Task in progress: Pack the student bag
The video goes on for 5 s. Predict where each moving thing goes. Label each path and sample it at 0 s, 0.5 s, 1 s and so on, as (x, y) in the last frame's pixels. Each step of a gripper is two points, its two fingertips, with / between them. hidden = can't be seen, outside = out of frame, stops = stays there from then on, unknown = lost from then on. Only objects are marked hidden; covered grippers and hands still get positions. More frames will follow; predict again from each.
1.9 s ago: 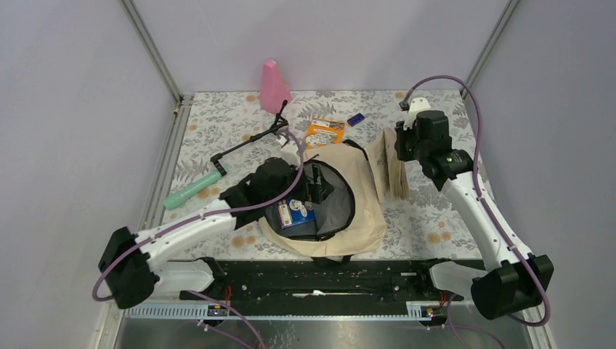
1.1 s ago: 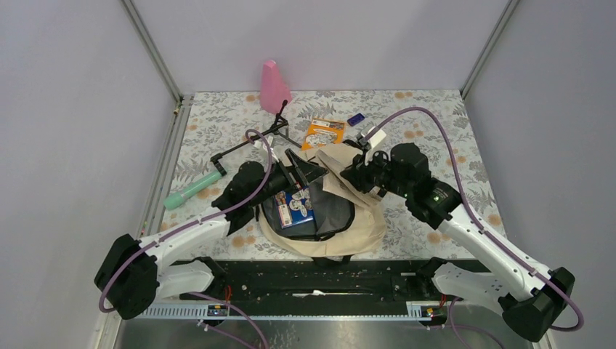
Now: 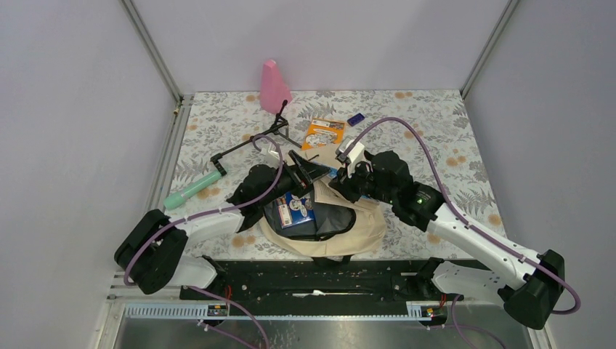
bright blue book: (346, 185) (370, 183) (410, 182) (408, 191) (408, 187) (407, 184) (404, 175) (400, 159) (379, 146) (350, 154) (339, 157)
robot's left gripper: (321, 181)/(330, 169) (328, 178)/(329, 177) (321, 183)/(329, 178) (306, 187)/(321, 184) (302, 188)/(319, 186) (299, 185)/(316, 184) (296, 185)/(314, 185) (303, 183)/(319, 184) (322, 175)/(334, 174) (330, 173)/(339, 168) (341, 172)/(343, 170)
robot's right gripper: (329, 183)/(331, 181) (332, 183)/(332, 183) (340, 186)/(362, 172) (390, 181)/(418, 188) (412, 199)/(432, 218) (411, 201)/(413, 205) (410, 194)/(410, 194) (408, 173)/(408, 173) (392, 161)/(392, 161) (369, 167)/(369, 167) (362, 167)/(362, 167)

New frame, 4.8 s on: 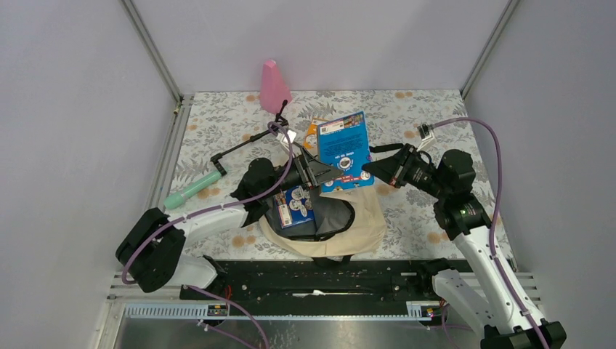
beige backpack: (323, 201) (323, 201) (323, 201) (324, 201) (328, 200) (330, 200) (334, 199) (338, 199) stops
bright blue book: (345, 152) (331, 163) (295, 179) (283, 197) (287, 201) (292, 200) (302, 198) (316, 196) stops
dark blue illustrated book: (295, 207) (295, 207) (295, 207) (296, 207) (302, 203) (305, 202) (308, 202) stops
robot's left gripper: (339, 175)/(343, 171) (329, 179)/(331, 178) (290, 197)/(293, 196) (279, 211)/(283, 210) (285, 215)/(288, 214) (285, 214)/(287, 213) (308, 212)/(311, 211) (325, 206)/(331, 204) (286, 194)/(304, 187) (264, 211)/(283, 203) (280, 207)/(281, 207)
robot's right gripper: (364, 166)/(364, 166) (355, 173)/(370, 173) (340, 199)/(359, 192) (339, 195)/(343, 193) (340, 181)/(340, 181) (340, 181)/(340, 181) (336, 178)/(336, 178) (329, 179)/(329, 179) (327, 179)/(332, 177) (345, 173)/(354, 172) (367, 192)/(371, 192)

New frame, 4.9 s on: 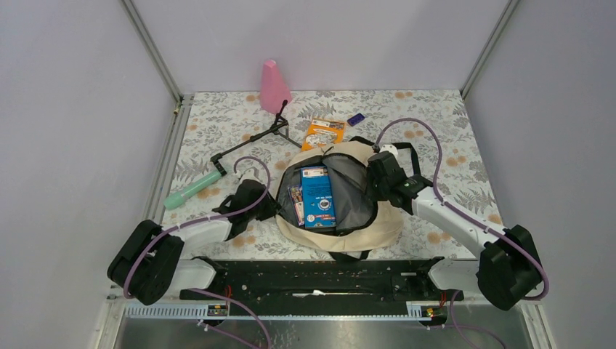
bright blue book: (318, 198) (319, 207) (318, 208) (318, 209) stops
orange book: (323, 138) (323, 138) (323, 138) (322, 139) (321, 139) (321, 139) (313, 140) (305, 143) stops
dark blue illustrated book: (309, 205) (307, 213) (307, 215) (306, 216) (306, 216) stops
green microphone on black tripod stand: (234, 154) (234, 154) (234, 154) (234, 154) (234, 154) (234, 153) (233, 128) (239, 122) stops
robot's left gripper: (279, 207)/(280, 206) (279, 220)/(280, 220) (263, 203)/(284, 197) (276, 151)/(298, 143) (293, 139)/(311, 133) (299, 139)/(317, 133) (310, 141)/(324, 137) (305, 150)/(322, 146) (291, 154)/(310, 148) (287, 162)/(305, 155) (295, 163)/(306, 159)
robot's right gripper: (367, 191)/(371, 191) (370, 197)/(373, 197) (369, 192)/(397, 193) (351, 139)/(375, 144) (335, 134)/(354, 143) (327, 136)/(344, 147) (326, 140)/(332, 145) (323, 141)/(324, 142) (318, 134)/(333, 141) (314, 131)/(331, 139) (311, 138)/(326, 145)

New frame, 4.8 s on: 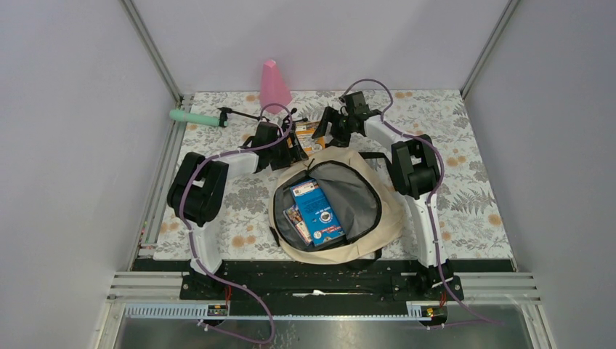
robot's left gripper: (291, 164)/(308, 158) (297, 164)/(303, 162) (297, 164)/(304, 162) (298, 143)/(315, 140) (297, 156)/(315, 153) (290, 155)/(309, 149) (289, 161)/(306, 153) (297, 159)/(307, 154) (297, 160)/(303, 157) (297, 159)/(303, 157) (295, 158)/(310, 153)
robot's right gripper: (312, 138)/(328, 146) (318, 141)/(326, 145) (323, 140)/(323, 140) (329, 131)/(329, 131) (342, 138)/(342, 138) (347, 133)/(364, 139) (326, 120)/(341, 124) (313, 133)/(325, 139) (321, 136)/(323, 137) (315, 134)/(318, 136) (319, 139)/(319, 139)

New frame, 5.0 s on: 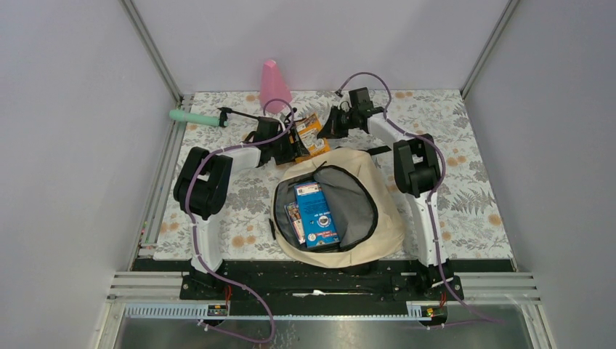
orange book: (302, 141) (323, 122) (342, 101) (337, 105) (315, 141) (300, 166) (300, 169) (295, 180) (291, 189) (290, 194) (291, 198)
robot's left gripper: (295, 158)/(309, 153) (289, 138)/(308, 134) (274, 143)/(295, 140) (275, 162)/(292, 160) (280, 177)/(294, 173) (285, 175)/(294, 171) (295, 171)/(297, 169) (292, 180)/(294, 179) (285, 195)/(287, 194) stops
robot's right gripper: (318, 138)/(319, 138) (340, 124)/(340, 124) (352, 92)/(352, 92) (350, 111)/(350, 111) (316, 158)/(316, 158) (314, 159)/(314, 159) (313, 160)/(313, 160) (317, 167)/(330, 164) (358, 190)/(379, 188) (360, 201)/(375, 200) (365, 198)/(365, 198)

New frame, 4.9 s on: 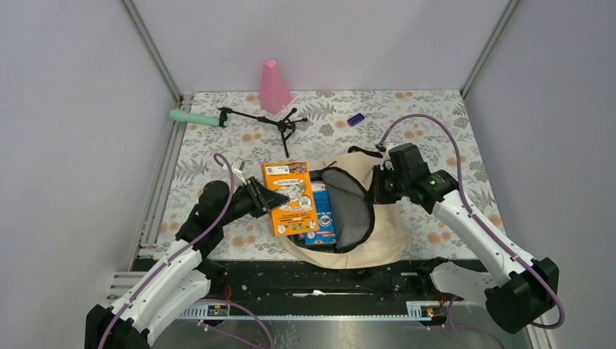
beige backpack: (341, 211) (341, 211) (341, 210) (342, 210) (342, 209) (342, 207) (343, 206) (351, 206) stops
orange book: (290, 198) (298, 197) (304, 204) (312, 208) (320, 208) (325, 206) (331, 204) (341, 200) (341, 201) (341, 202) hidden
dark blue illustrated book: (308, 219) (309, 219) hidden hidden hidden (313, 215) (314, 214) (320, 211) stops
robot's left gripper: (286, 199)/(288, 197) (294, 198)/(296, 196) (301, 207)/(303, 206) (306, 212)/(309, 210) (316, 210)/(318, 208) (323, 207)/(326, 206) (326, 206)/(328, 205) (340, 201)/(343, 199) (333, 204)/(346, 200) (295, 202)/(314, 199) (268, 197)/(288, 192)
robot's right gripper: (366, 199)/(366, 199) (362, 189)/(362, 189) (361, 186)/(361, 186) (356, 182)/(356, 182) (353, 179)/(353, 179) (355, 174)/(355, 174) (355, 169)/(355, 169) (349, 174)/(349, 174) (348, 175)/(348, 175) (345, 179)/(345, 179) (306, 195)/(307, 195)

